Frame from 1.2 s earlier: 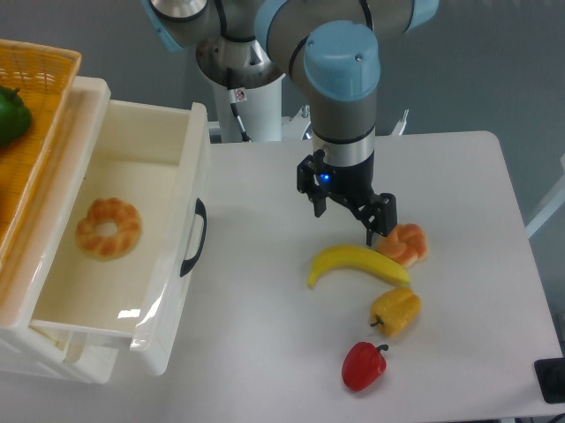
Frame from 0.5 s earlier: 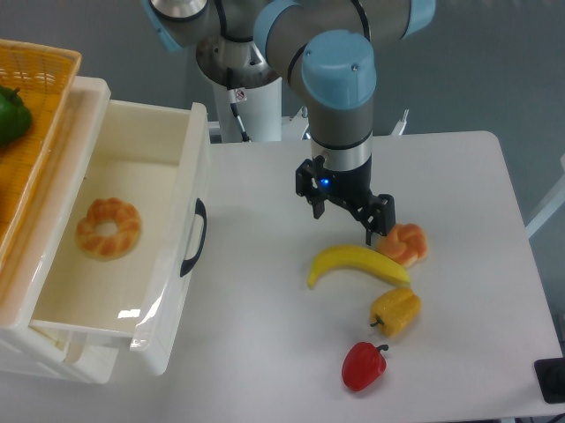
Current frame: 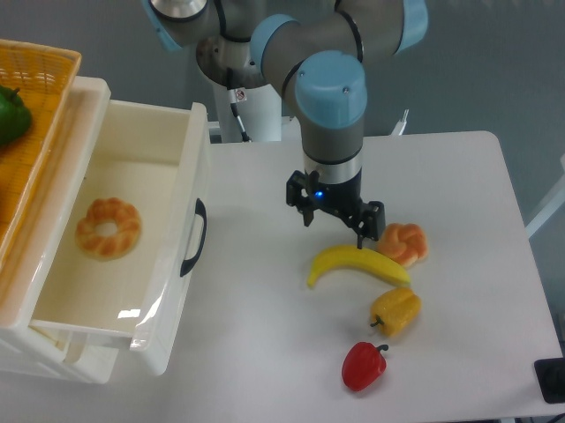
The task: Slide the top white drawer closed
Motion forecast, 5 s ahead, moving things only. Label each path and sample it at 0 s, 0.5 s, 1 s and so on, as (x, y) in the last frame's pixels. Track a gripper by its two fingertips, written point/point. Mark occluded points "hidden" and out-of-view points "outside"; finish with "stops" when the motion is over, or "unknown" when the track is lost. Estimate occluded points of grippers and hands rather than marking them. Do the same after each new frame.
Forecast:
top white drawer with black handle: (124, 233) (124, 233) (124, 233) (124, 233) (124, 233) (124, 233) (124, 233) (117, 232) (106, 230) (90, 228) (69, 225)
ring-shaped twisted bread: (108, 228) (108, 228) (108, 228) (108, 228) (108, 228) (108, 228) (108, 228) (102, 227) (92, 226) (77, 224) (56, 221)
gripper: (360, 244)/(311, 223) (338, 255)/(288, 239) (326, 258)/(277, 244) (305, 272)/(256, 260) (289, 275)/(240, 266) (277, 274)/(228, 265) (268, 276)/(219, 265) (262, 276)/(213, 265) (251, 277)/(201, 264) (233, 275)/(183, 261) (210, 275)/(161, 258)

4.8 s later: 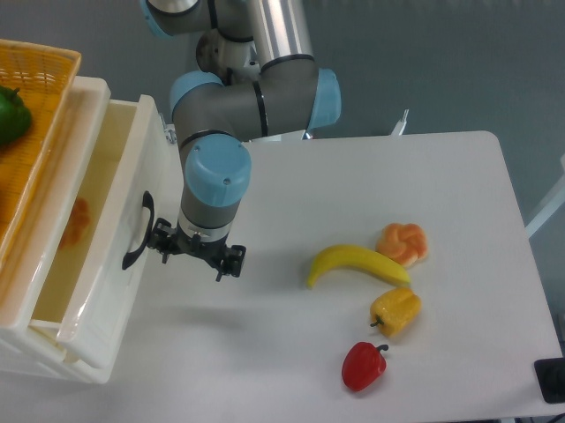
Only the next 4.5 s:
top white drawer with black handle: (73, 226) (62, 224) (57, 223) (53, 223) (49, 222) stops
gripper: (215, 276)/(166, 259) (205, 276)/(156, 257) (200, 275)/(150, 256) (196, 276)/(147, 256) (191, 276)/(141, 256) (188, 277)/(139, 256) (214, 286)/(162, 267) (281, 282)/(231, 261) (340, 263)/(296, 236) (392, 235)/(345, 208)

